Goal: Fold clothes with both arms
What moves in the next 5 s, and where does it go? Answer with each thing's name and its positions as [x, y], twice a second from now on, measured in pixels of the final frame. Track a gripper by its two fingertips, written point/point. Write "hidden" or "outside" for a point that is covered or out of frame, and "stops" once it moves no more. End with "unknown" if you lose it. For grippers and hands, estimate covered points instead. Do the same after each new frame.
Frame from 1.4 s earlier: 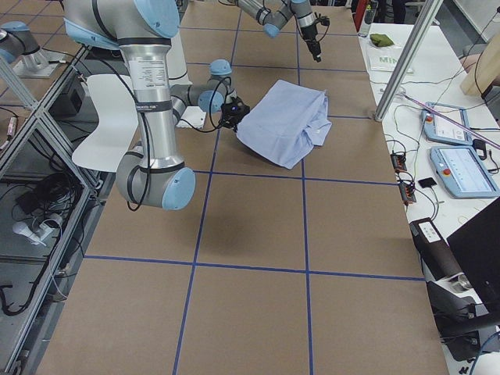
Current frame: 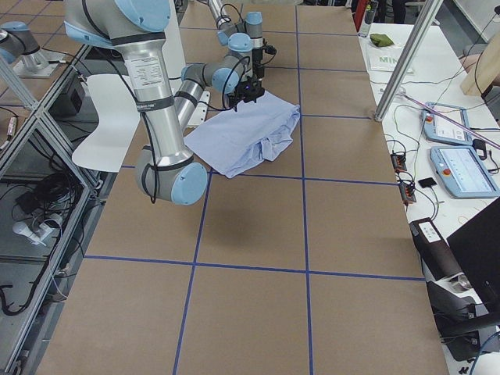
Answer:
light blue shirt: [243, 133] [243, 133] [243, 133] [248, 129] [254, 124] [263, 121] [273, 118] [281, 115] stops
robot's left gripper: [253, 84]/[259, 86] [253, 89]/[257, 92] [253, 92]/[257, 94] [258, 92]/[258, 92] [276, 86]/[277, 86] [317, 85]/[317, 85] [324, 80]/[326, 82] [309, 65]/[313, 68] stops
robot's right gripper: [254, 102]/[237, 111] [259, 106]/[242, 114] [260, 107]/[242, 115] [260, 109]/[243, 116] [260, 108]/[242, 116] [261, 108]/[244, 116] [266, 105]/[250, 114] [251, 105]/[237, 115] [242, 111]/[228, 121] [237, 118]/[222, 127] [236, 122]/[222, 131]

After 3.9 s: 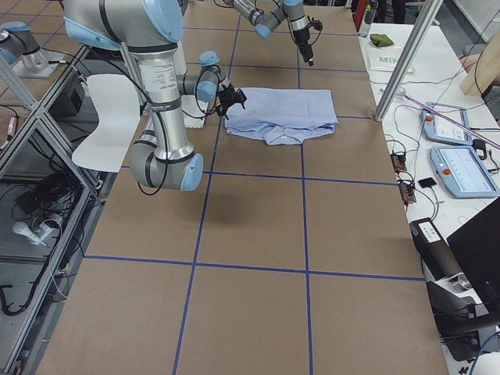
robot's left gripper: [307, 63]/[311, 67] [307, 63]/[311, 67] [306, 63]/[311, 66] [306, 62]/[311, 65] [306, 62]/[311, 65] [305, 61]/[310, 64] [305, 61]/[310, 64] [295, 64]/[301, 66] [257, 73]/[264, 75] [231, 85]/[238, 88] [222, 89]/[229, 93]
robot's right gripper: [243, 109]/[229, 119] [238, 118]/[223, 127] [236, 122]/[221, 131] [236, 124]/[225, 131] [236, 124]/[226, 131] [233, 125]/[229, 128] [231, 126]/[231, 126] [228, 122]/[228, 122] [220, 120]/[220, 120] stops

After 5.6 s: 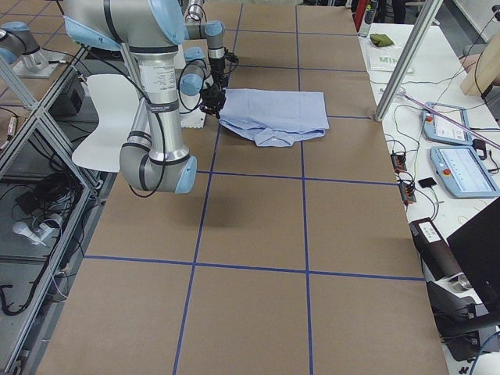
light blue shirt: [273, 116] [273, 116] [270, 112] [270, 110] [276, 111] [283, 111] [287, 112] [290, 112] stops
robot's left gripper: [219, 92]/[224, 95] [221, 93]/[221, 93] [219, 78]/[219, 78] [234, 61]/[234, 61] [264, 59]/[264, 59] [286, 62]/[286, 62] [304, 73]/[304, 73] [312, 80]/[312, 80] [315, 79]/[319, 80] [317, 64]/[323, 66] [311, 35]/[310, 40]
robot's right gripper: [219, 118]/[218, 118] [219, 118]/[218, 118] [218, 114]/[218, 114] [232, 102]/[231, 102] [257, 96]/[257, 96] [285, 100]/[284, 100] [308, 107]/[308, 107] [316, 115]/[316, 115] [330, 114]/[319, 121] [341, 120]/[327, 131] [341, 142]/[332, 157]

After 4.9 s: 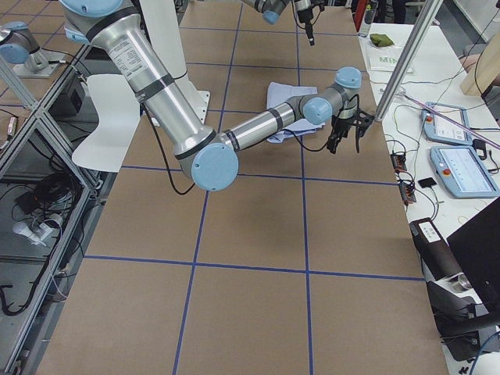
robot's left gripper: [312, 41]/[312, 45] [308, 4]/[302, 12] outside/[293, 0] outside/[290, 0] outside outside outside outside stops
robot's right gripper: [343, 138]/[333, 153] [325, 157]/[322, 176] [292, 197]/[292, 221] [254, 232]/[251, 259] [250, 249]/[248, 276] [267, 241]/[265, 268] [270, 241]/[268, 268] [270, 238]/[268, 265] [267, 242]/[264, 269] [272, 238]/[270, 264] [270, 233]/[269, 259]

